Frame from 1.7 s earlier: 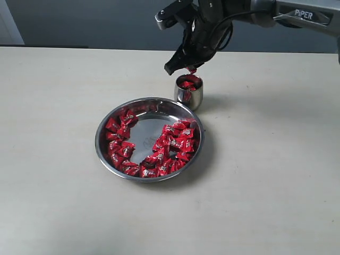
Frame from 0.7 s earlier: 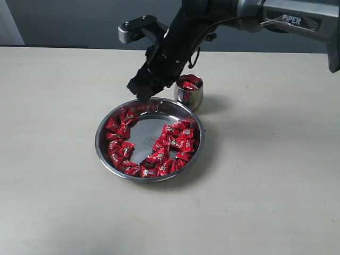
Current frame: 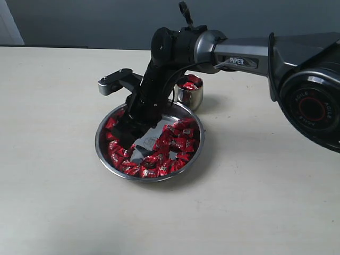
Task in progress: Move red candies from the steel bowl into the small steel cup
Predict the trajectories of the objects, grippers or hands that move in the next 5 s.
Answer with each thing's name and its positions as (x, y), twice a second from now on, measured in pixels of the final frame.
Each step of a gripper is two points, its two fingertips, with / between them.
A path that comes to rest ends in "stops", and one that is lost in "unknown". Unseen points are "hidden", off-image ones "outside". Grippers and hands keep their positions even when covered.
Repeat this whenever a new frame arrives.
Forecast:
red wrapped candy: (126, 150) (132, 138) (138, 127) (156, 99) (183, 71) (184, 78) (186, 80) (186, 81) stops
red wrapped candy: hidden hidden hidden (124, 131) (124, 131) (124, 131) (124, 131) (124, 131) (124, 131) (124, 129) (145, 113)
robot's right gripper: (120, 148)/(134, 138) (120, 156)/(135, 145) (127, 150)/(127, 150) (157, 95)/(157, 95) (186, 72)/(186, 72) (183, 74)/(193, 69) (157, 95)/(169, 91) (117, 127)/(133, 119) (115, 130)/(130, 123) (120, 128)/(127, 125) (147, 71)/(155, 67)

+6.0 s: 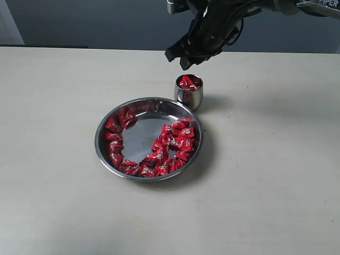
red wrapped candy: (116, 147) (116, 147) (116, 147) (117, 148) (117, 148) (117, 148) (117, 147) (117, 148) hidden (127, 112) (175, 83)
red wrapped candy: (114, 137) (114, 137) (114, 137) hidden hidden hidden hidden hidden hidden (125, 139) (125, 139)
robot's right gripper: (180, 68)/(193, 64) (125, 95)/(140, 90) (108, 143)/(122, 136) (102, 150)/(116, 144) (102, 150)/(115, 144) (101, 148)/(114, 142) (103, 146)/(115, 141) (103, 146)/(115, 140) (105, 153)/(116, 148) (122, 128)/(122, 127) (179, 79)/(179, 78)

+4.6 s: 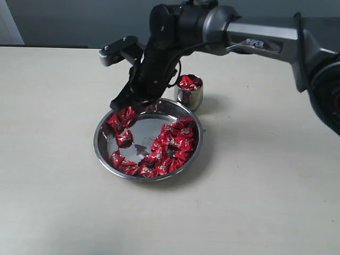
red wrapped candy: (127, 112) (186, 76) (189, 81) (191, 81) stops
red wrapped candy: (125, 139) (125, 139) (125, 139) (125, 139) (125, 139) (125, 139) (126, 121) (182, 71) (184, 81) stops
robot's right gripper: (132, 113)/(132, 113) (185, 76)/(185, 76) (188, 78)/(199, 74) (144, 88)/(157, 85) (120, 140)/(136, 129) (117, 140)/(131, 132) (128, 121)/(128, 120) (185, 68)/(185, 68) (189, 80)/(189, 80) (184, 84)/(196, 79) (162, 65)/(175, 63)

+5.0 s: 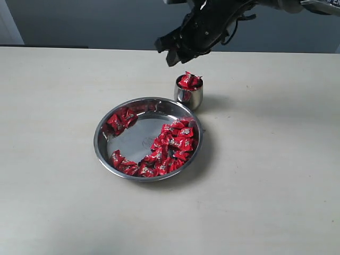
red wrapped candy: (115, 124) (115, 124) (115, 125) hidden hidden (174, 69) (181, 74) (188, 79) (188, 82) hidden hidden
robot's right gripper: (162, 65)/(175, 63) (111, 118)/(122, 110) (110, 130)/(120, 121) (109, 133)/(120, 124) (113, 126)/(118, 122) (169, 71)/(175, 68) (183, 78)/(189, 75) (184, 82)/(189, 79) (184, 86)/(190, 83) (182, 88)/(192, 83) (181, 83)/(192, 79)

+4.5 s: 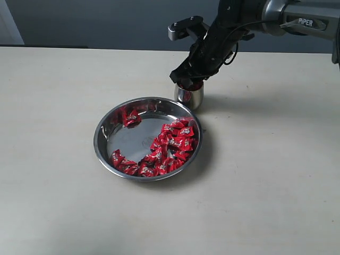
red wrapped candy: (131, 119) (131, 119) (131, 119) (131, 119) (131, 119) (131, 119) (131, 119) (131, 119) (131, 119) hidden (129, 85)
robot's right gripper: (182, 88)/(192, 83) (181, 83)/(192, 79) (182, 84)/(192, 79) (182, 73)/(193, 68) (183, 63)/(194, 58) (188, 36)/(189, 36) (215, 16)/(215, 16) (140, 113)/(154, 104) (121, 119)/(137, 111) (130, 122)/(136, 119) (123, 78)/(130, 75)

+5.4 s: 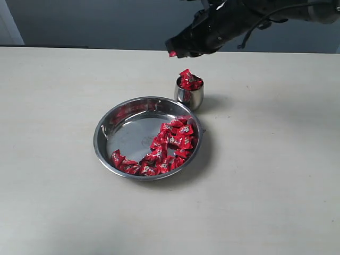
red wrapped candy: (186, 75) (186, 78) (186, 80) stops
red wrapped candy: (174, 53) (179, 62) (185, 71) (190, 81) (191, 82) (192, 82) stops
robot's right gripper: (175, 55)/(182, 53) (187, 78)/(193, 76) (188, 81)/(194, 79) (188, 81)/(194, 79) (194, 81)/(200, 79) (194, 85)/(200, 83) (192, 85)/(202, 81) (190, 82)/(200, 79) (189, 83)/(200, 80) (187, 72)/(198, 69) (187, 78)/(197, 75)

